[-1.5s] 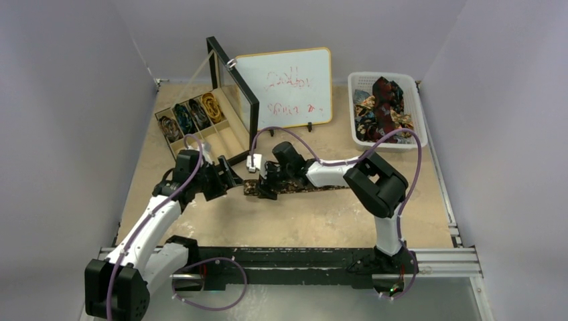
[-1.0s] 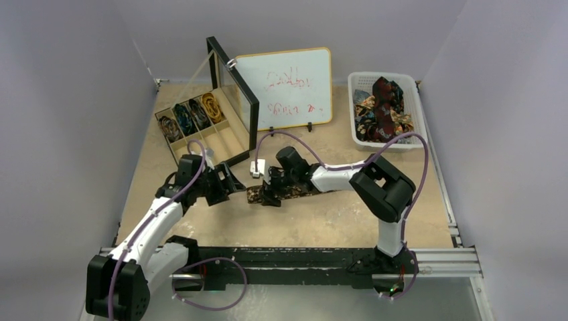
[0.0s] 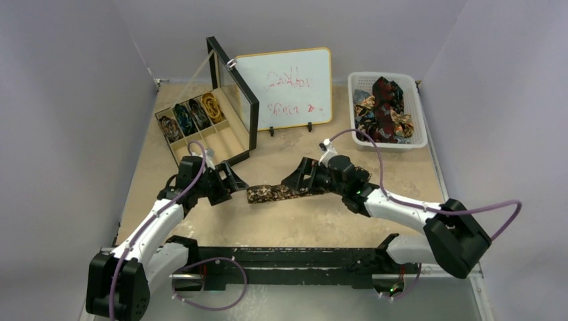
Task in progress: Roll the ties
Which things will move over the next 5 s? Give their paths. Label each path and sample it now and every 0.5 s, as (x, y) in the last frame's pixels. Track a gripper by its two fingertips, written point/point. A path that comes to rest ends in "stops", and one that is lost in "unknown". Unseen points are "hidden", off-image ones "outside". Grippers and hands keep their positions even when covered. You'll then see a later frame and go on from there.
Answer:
robot's left gripper: (232, 195)/(247, 185) (233, 196)/(248, 187) (235, 198)/(250, 188) (238, 199)/(251, 190) (243, 199)/(255, 190) (248, 197)/(257, 191) (251, 195)/(258, 191) (254, 195)/(257, 193) (253, 192)/(256, 191) (251, 193)/(253, 191) (247, 197)/(250, 196)
robot's right gripper: (282, 182)/(298, 184) (274, 188)/(289, 193) (267, 187)/(275, 189) (270, 191)/(274, 192) (271, 194)/(272, 194) (270, 194)/(271, 194) (270, 194)/(271, 194) (269, 194)/(271, 194) (271, 186)/(274, 186) (279, 186)/(280, 186) (278, 187)/(281, 187)

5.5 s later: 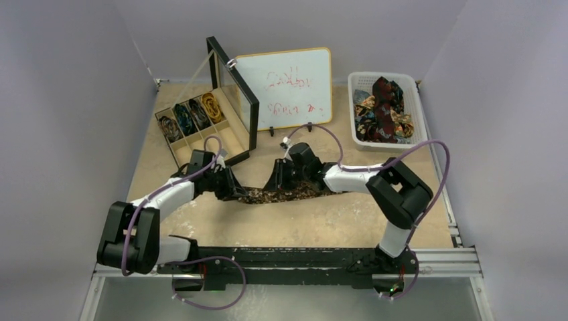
robot's left gripper: (245, 195)/(247, 194) (242, 194)/(244, 192) (242, 191)/(245, 190) (242, 189)/(246, 188) (244, 187)/(248, 186) (245, 189)/(249, 188) (254, 188)/(260, 188) (264, 190)/(278, 190) (263, 179)/(283, 178) (239, 189)/(259, 183) (236, 191)/(254, 183)
robot's right gripper: (264, 189)/(268, 190) (259, 194)/(261, 195) (257, 193)/(258, 194) (254, 194)/(255, 194) (250, 193)/(252, 194) (264, 190)/(266, 191) (281, 183)/(283, 184) (289, 181)/(292, 182) (282, 177)/(293, 180) (270, 189)/(282, 190) (270, 188)/(277, 189)

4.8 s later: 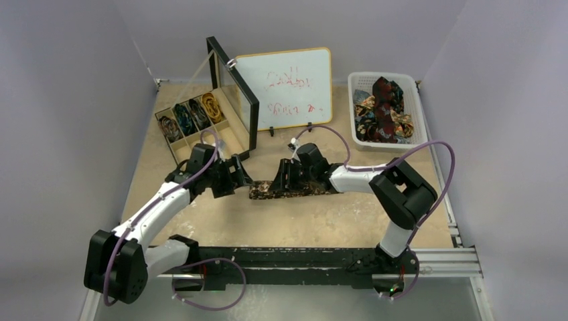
brown floral tie: (300, 188) (300, 187) (299, 187) (298, 186) (298, 186) (298, 187) (297, 188) (293, 195) (290, 200) stops
robot's left gripper: (235, 191)/(254, 182) (238, 193)/(255, 184) (241, 190)/(257, 182) (241, 191)/(258, 183) (234, 188)/(251, 180) (224, 190)/(242, 180) (222, 191)/(240, 180) (222, 192)/(240, 180) (223, 195)/(241, 184) (228, 203)/(245, 192) (231, 205)/(247, 194)
robot's right gripper: (270, 189)/(278, 190) (273, 188)/(279, 189) (271, 187)/(277, 188) (268, 181)/(279, 181) (264, 171)/(275, 162) (259, 195)/(264, 172) (256, 196)/(259, 174) (256, 200)/(259, 185) (251, 216)/(253, 200) (257, 202)/(270, 182) (269, 193)/(284, 195)

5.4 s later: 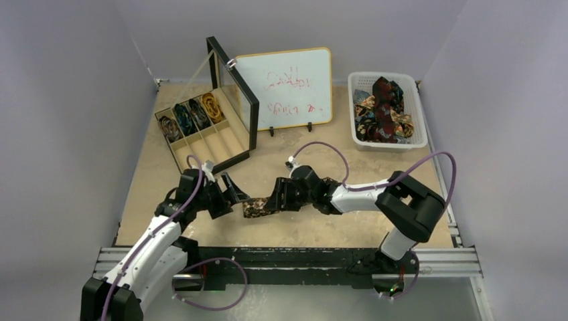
robot's left gripper: (233, 208)/(249, 197) (235, 211)/(250, 200) (237, 212)/(251, 202) (240, 215)/(252, 206) (242, 213)/(253, 204) (243, 214)/(254, 205) (246, 211)/(255, 203) (247, 211)/(254, 204) (249, 211)/(255, 205) (249, 209)/(257, 201) (244, 209)/(255, 198)
robot's right gripper: (265, 207)/(275, 208) (262, 205)/(272, 206) (265, 203)/(270, 204) (266, 204)/(270, 205) (264, 202)/(270, 203) (267, 204)/(270, 204) (267, 203)/(270, 204) (267, 203)/(270, 203) (267, 203)/(269, 204) (266, 203)/(270, 204) (259, 193)/(273, 190)

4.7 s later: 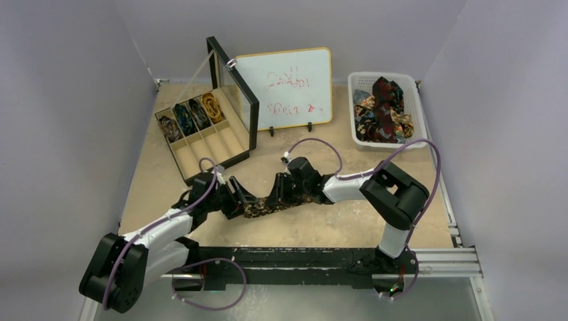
robot's left gripper: (248, 208)/(258, 199) (241, 210)/(254, 199) (222, 211)/(235, 194) (216, 210)/(230, 193) (217, 210)/(232, 193) (220, 209)/(236, 192) (222, 206)/(239, 190) (234, 210)/(250, 197) (240, 210)/(253, 200) (242, 211)/(254, 203) (244, 213)/(256, 205)
robot's right gripper: (266, 203)/(270, 204) (258, 186)/(272, 178) (258, 208)/(259, 183) (253, 216)/(249, 194) (253, 214)/(252, 206) (252, 217)/(251, 193) (268, 184)/(285, 171) (269, 191)/(280, 191) (267, 202)/(274, 203) (266, 205)/(270, 205) (265, 205)/(267, 205)

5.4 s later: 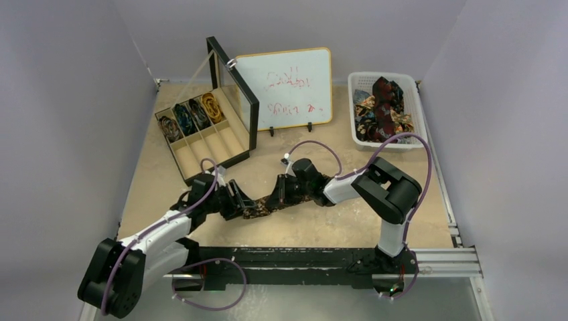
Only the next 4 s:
robot's left gripper: (247, 210)/(256, 204) (248, 209)/(253, 205) (246, 204)/(250, 201) (243, 199)/(247, 197) (241, 193)/(246, 192) (238, 190)/(243, 189) (238, 189)/(243, 189) (247, 189)/(258, 191) (261, 191)/(278, 194)
robot's right gripper: (265, 205)/(266, 205) (266, 203)/(269, 204) (273, 197)/(274, 197) (271, 195)/(275, 195) (257, 202)/(259, 202) (258, 198)/(261, 198) (280, 183)/(284, 184) (288, 179)/(293, 180) (293, 183)/(299, 185)

